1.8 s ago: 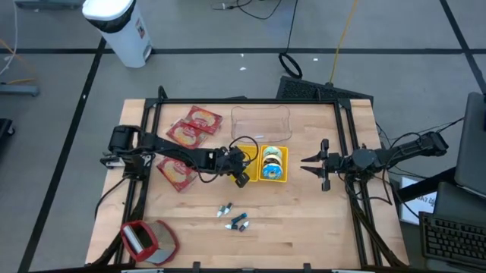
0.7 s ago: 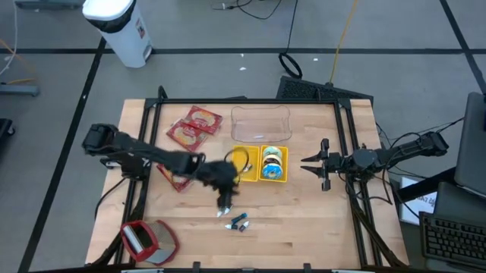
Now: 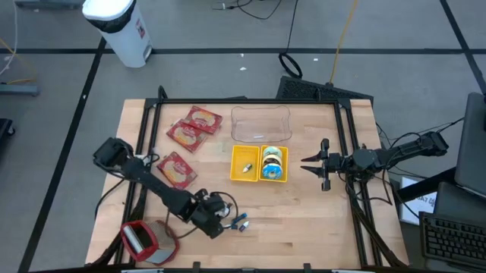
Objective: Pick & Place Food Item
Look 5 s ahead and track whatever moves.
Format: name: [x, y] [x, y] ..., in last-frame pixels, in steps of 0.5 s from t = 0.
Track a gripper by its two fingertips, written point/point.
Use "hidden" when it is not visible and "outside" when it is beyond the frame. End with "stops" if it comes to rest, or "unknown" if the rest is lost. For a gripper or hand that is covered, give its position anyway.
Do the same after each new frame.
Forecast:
small bottle with white cap: [228, 209] [228, 209] [229, 209] [231, 206] [232, 209] [235, 210] [237, 210] stops
robot's left gripper: [220, 210]/[223, 216] [222, 206]/[225, 212] [223, 207]/[226, 214] [219, 198]/[219, 205] [229, 203]/[226, 209] [232, 199]/[228, 205] [234, 199]/[230, 205] [236, 197]/[234, 204] [238, 202]/[237, 209] [237, 201]/[237, 207] [237, 197]/[237, 200]

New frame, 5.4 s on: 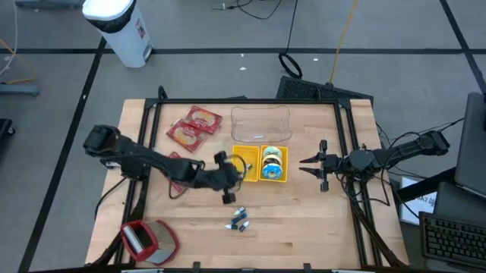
small bottle with white cap: [239, 211] [239, 211] [239, 211] [239, 211] [239, 211] [239, 211] [241, 210] [243, 209] [248, 205] [251, 202] [251, 202]
robot's left gripper: [243, 173]/[244, 175] [252, 151]/[253, 153] [252, 157]/[254, 160] [252, 156]/[256, 163] [246, 194]/[245, 204] [241, 208]/[241, 215] [238, 206]/[239, 212] [240, 201]/[240, 208] [240, 202]/[240, 204] [245, 200]/[246, 203] [255, 193]/[254, 204]

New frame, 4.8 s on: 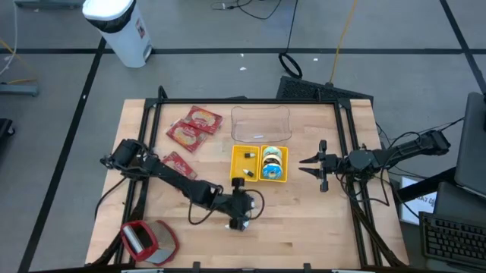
small bottle with white cap: [250, 155] [250, 155] [250, 155] hidden hidden hidden hidden [243, 177] hidden hidden [243, 177]
small bottle with white cap: [251, 202] hidden hidden hidden [256, 186] hidden hidden hidden [250, 164] stops
robot's left gripper: [254, 198]/[254, 206] [257, 199]/[253, 210] [254, 197]/[252, 205] [252, 200]/[251, 204] [257, 189]/[257, 193] [249, 155]/[251, 159] [248, 155]/[250, 158] [248, 155]/[250, 158] [248, 159]/[253, 171] [245, 200]/[243, 214] [240, 210]/[241, 222]

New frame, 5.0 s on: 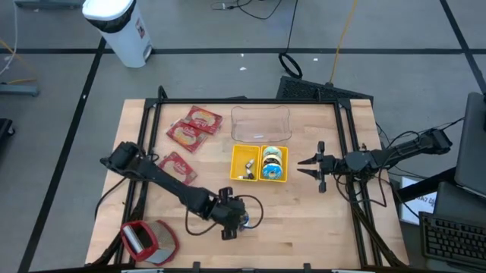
dark blue tube: [241, 219] hidden hidden hidden [250, 198] hidden hidden hidden hidden hidden hidden
robot's left gripper: [240, 210]/[241, 222] [239, 210]/[240, 222] [240, 209]/[240, 215] [243, 203]/[244, 205] [249, 183]/[250, 185] [248, 152]/[250, 154] [244, 149]/[245, 151] [243, 156]/[244, 158] [243, 156]/[244, 158] [242, 157]/[245, 161] [246, 165]/[250, 175]

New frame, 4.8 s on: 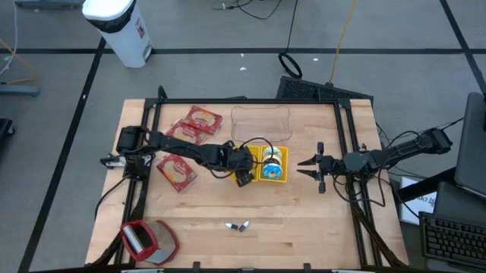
small bottle with white cap: [232, 226] [232, 226] [232, 226] [232, 226] hidden hidden hidden hidden hidden [242, 197] [243, 182]
robot's left gripper: [243, 158]/[247, 168] [244, 194]/[244, 206] [233, 218]/[230, 229] [232, 221]/[230, 230] [234, 223]/[233, 231] [233, 219]/[231, 227] [233, 219]/[232, 226] [239, 218]/[238, 223] [244, 205]/[244, 210] [241, 199]/[241, 203] [239, 195]/[239, 199]

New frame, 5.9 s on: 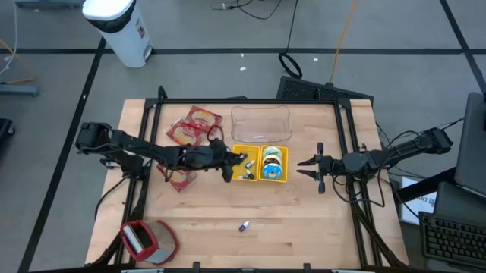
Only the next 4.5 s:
small bottle with white cap: [244, 155] hidden hidden hidden hidden hidden hidden hidden [237, 172] [237, 172]
robot's left gripper: [240, 156]/[242, 159] [247, 161]/[249, 165] [245, 162]/[247, 165] [245, 162]/[247, 165] [243, 159]/[249, 168] [254, 163]/[258, 176] [247, 202]/[249, 216] [244, 218]/[247, 232] [240, 217]/[246, 230] [238, 218]/[243, 227]

